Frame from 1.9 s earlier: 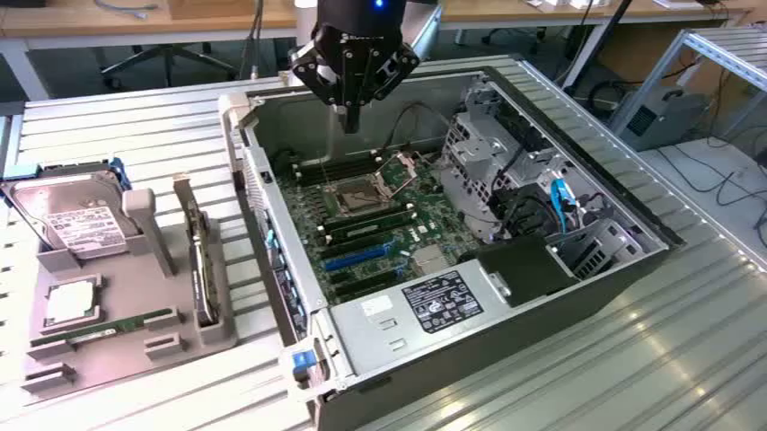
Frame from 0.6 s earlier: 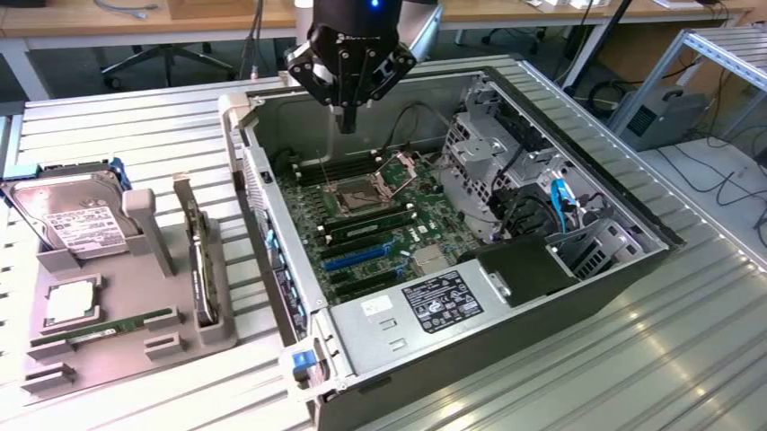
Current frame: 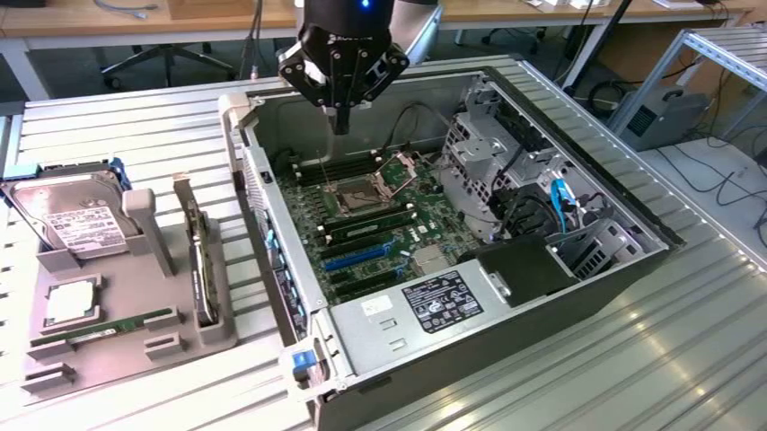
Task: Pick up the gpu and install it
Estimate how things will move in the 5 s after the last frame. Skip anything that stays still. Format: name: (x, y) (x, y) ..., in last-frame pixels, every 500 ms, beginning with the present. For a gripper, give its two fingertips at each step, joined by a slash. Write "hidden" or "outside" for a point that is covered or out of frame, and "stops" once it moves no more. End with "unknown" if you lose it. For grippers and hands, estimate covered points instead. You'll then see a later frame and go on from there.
gripper: (340, 129)/(339, 129) (336, 130)/(335, 130) (332, 130)/(331, 130) (329, 131)/(329, 131) (327, 131)/(327, 131) (326, 131)/(326, 131) stops

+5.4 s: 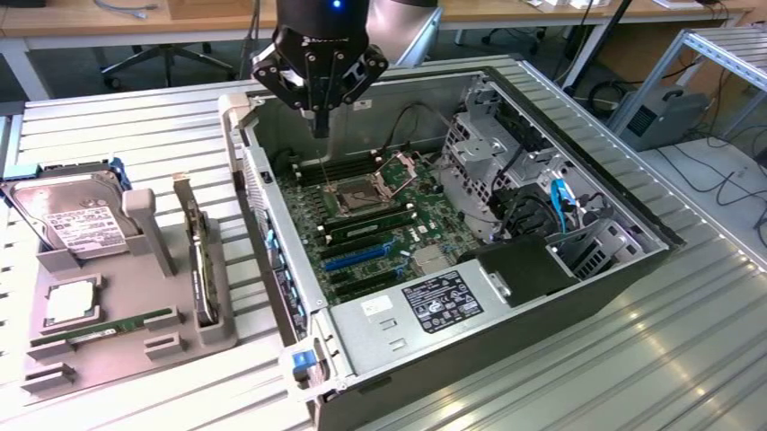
gripper: (320, 132)/(319, 132) (318, 132)/(318, 133) (316, 133)/(315, 133) (314, 133)/(314, 133) (312, 134)/(311, 134) (310, 134)/(309, 134) (308, 134)/(307, 134) (306, 134)/(306, 135) (305, 135)/(304, 135) stops

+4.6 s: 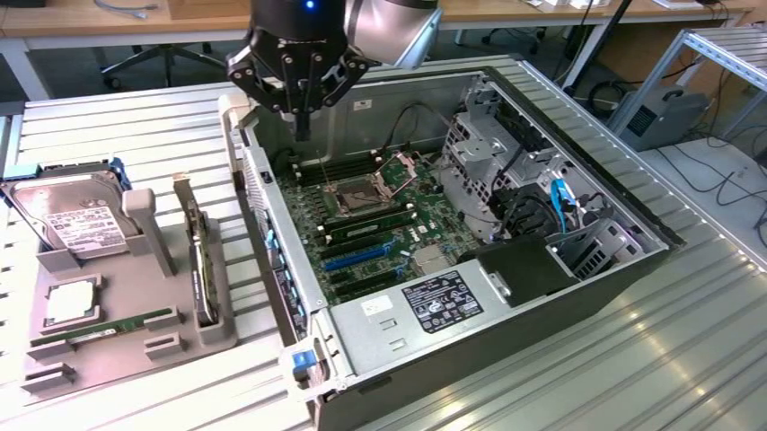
gripper: (302, 135)/(301, 135) (300, 135)/(299, 136) (298, 136)/(298, 136) (297, 136)/(296, 136) (296, 136)/(295, 136) (294, 136)/(294, 137) (293, 137)/(292, 137) (291, 137)/(291, 137) stops

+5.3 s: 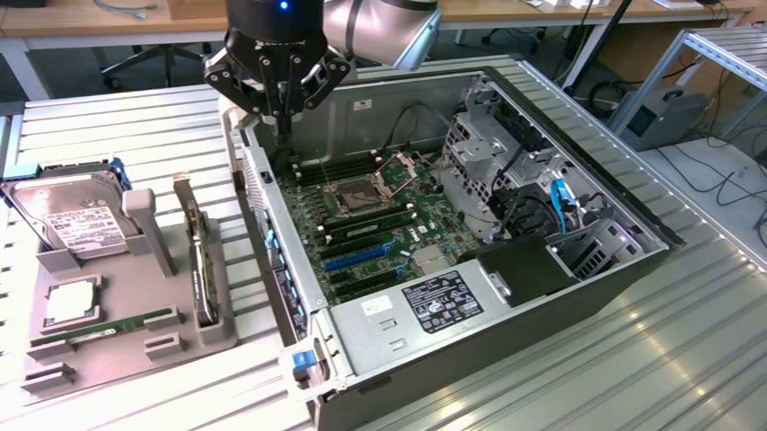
gripper: (284, 138)/(284, 138) (282, 138)/(282, 138) (280, 139)/(280, 139) (278, 139)/(277, 139) (275, 140)/(274, 140) (272, 140)/(271, 140) (269, 141)/(268, 141) (266, 141)/(266, 141) (264, 141)/(263, 142) (260, 142)/(259, 142) (257, 142)/(257, 142)

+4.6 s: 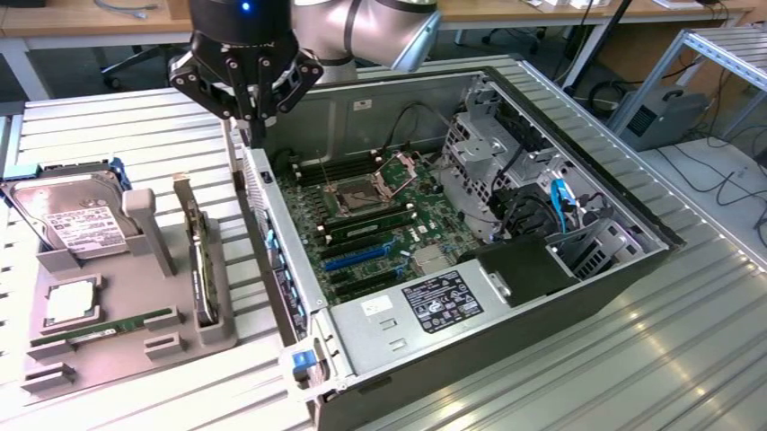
gripper: (259, 142)/(259, 142) (257, 143)/(256, 143) (255, 143)/(254, 143) (252, 143)/(252, 143) (250, 144)/(249, 144) (247, 144)/(246, 144) (244, 145)/(243, 145) (241, 145)/(240, 145) (238, 146)/(237, 146) (235, 146)/(234, 146) (232, 147)/(231, 147)

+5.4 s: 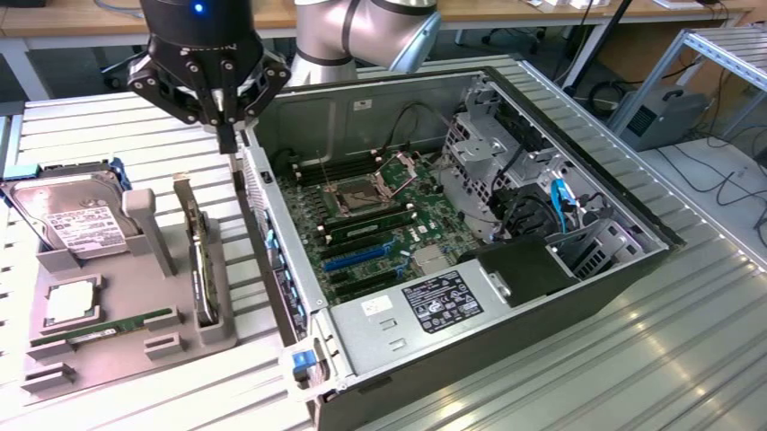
gripper: (229, 147)/(229, 147) (226, 148)/(225, 148) (220, 149)/(219, 149) (215, 150)/(214, 150) (209, 151)/(208, 151) (204, 151)/(203, 151) (198, 152)/(198, 152) (193, 153)/(192, 153) (188, 154)/(188, 154) (185, 154)/(185, 155) (182, 155)/(181, 155)

